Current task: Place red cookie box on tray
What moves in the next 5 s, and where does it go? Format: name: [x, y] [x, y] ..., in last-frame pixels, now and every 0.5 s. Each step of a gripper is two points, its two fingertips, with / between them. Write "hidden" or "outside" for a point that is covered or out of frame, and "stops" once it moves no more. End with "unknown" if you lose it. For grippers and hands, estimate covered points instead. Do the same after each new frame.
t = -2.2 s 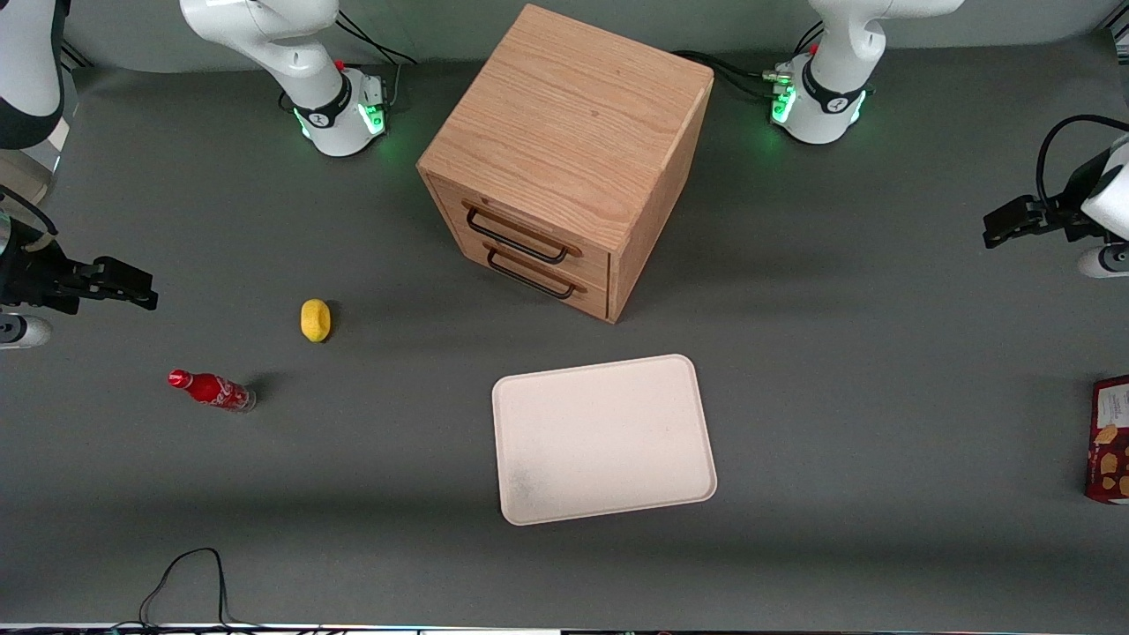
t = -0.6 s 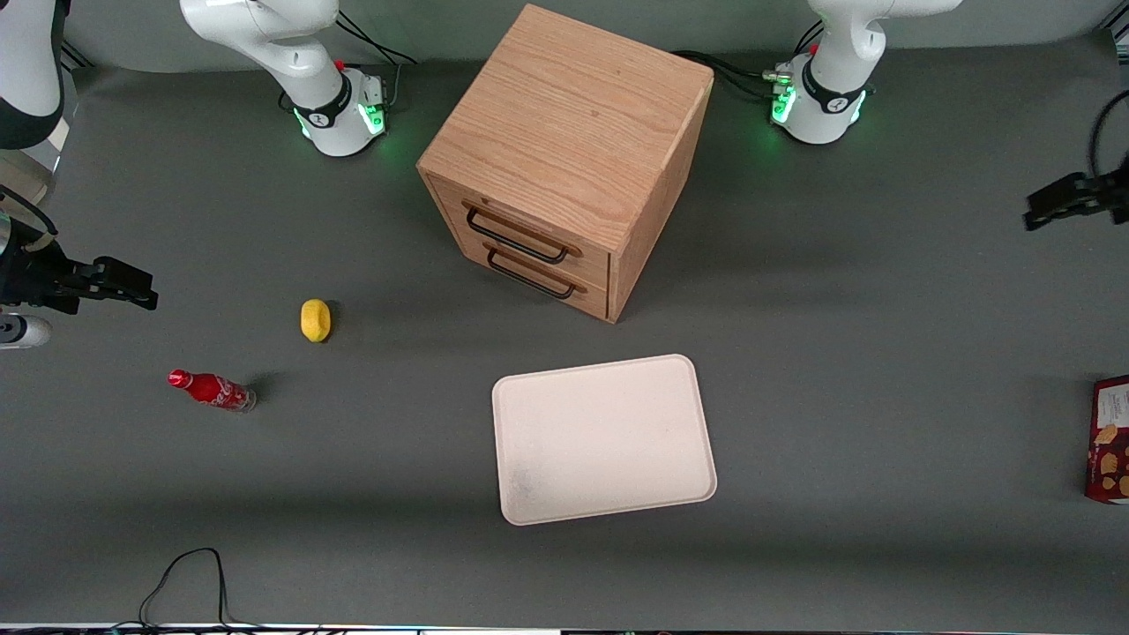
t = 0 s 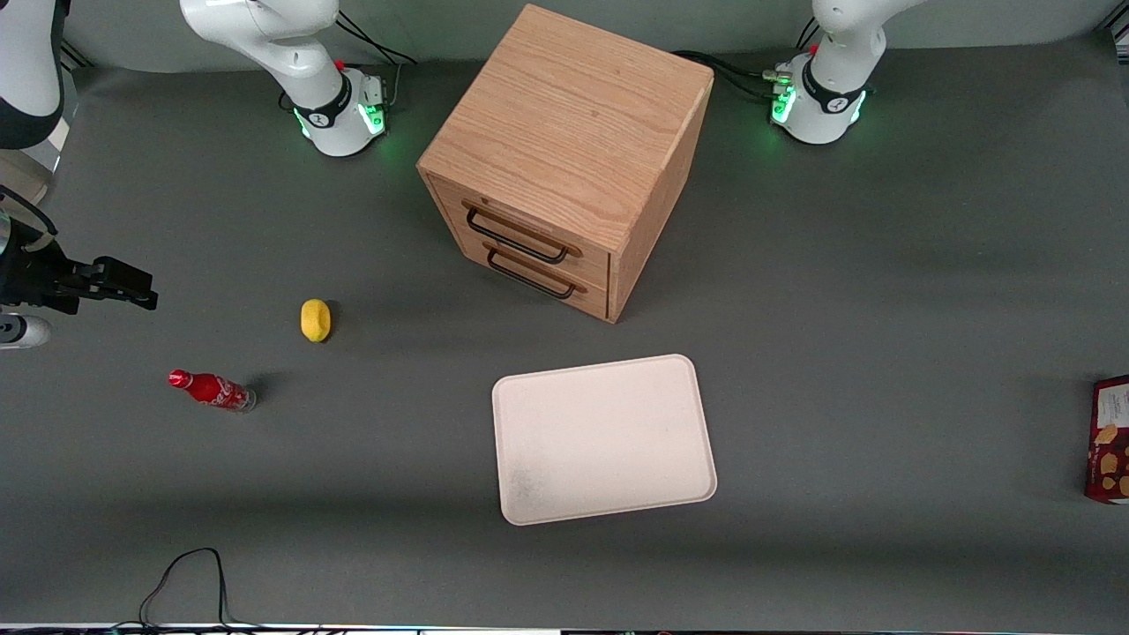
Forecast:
red cookie box: [1117, 441] [1117, 441] [1117, 441] [1117, 441] [1117, 441] [1118, 441] [1119, 441] [1123, 436] [1127, 427] hidden [1082, 327]
gripper: outside outside outside outside outside outside outside outside outside outside [1123, 312]/[1126, 313]

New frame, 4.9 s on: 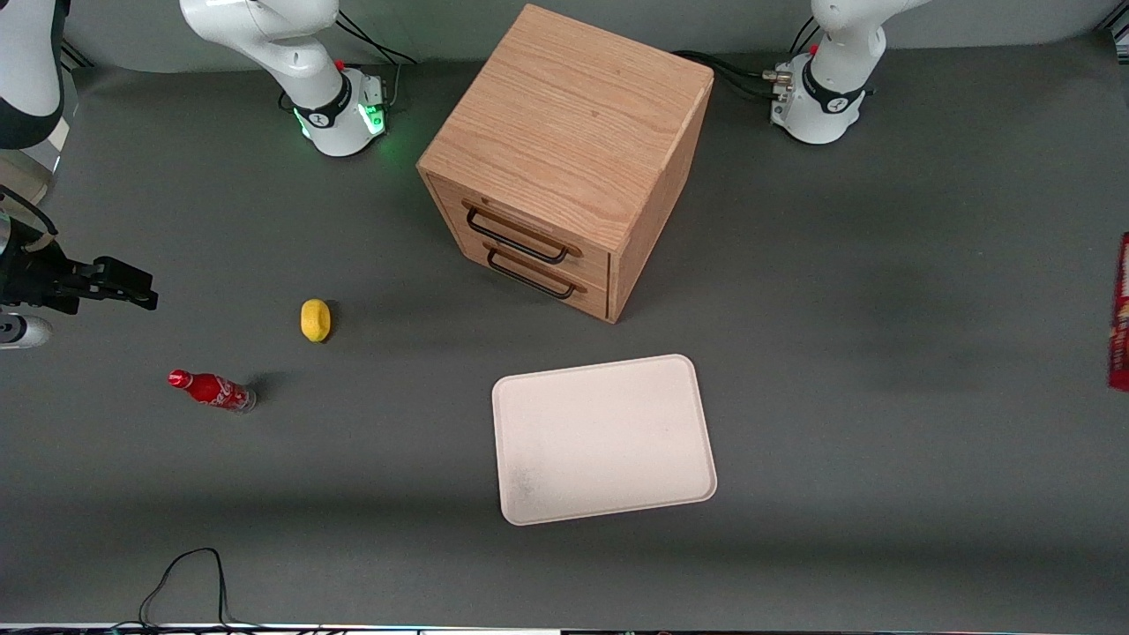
red cookie box: [1127, 314] [932, 370] [745, 434] [717, 440] [700, 444] stops
gripper: outside [925, 364]/[927, 364] [739, 425]/[741, 425] [698, 432]/[700, 431] [694, 437]/[696, 436] [692, 434]/[694, 434] [686, 436]/[700, 433] [671, 439]/[720, 427] [715, 436]/[770, 424] [882, 373]/[951, 367] [985, 311]/[1053, 300]

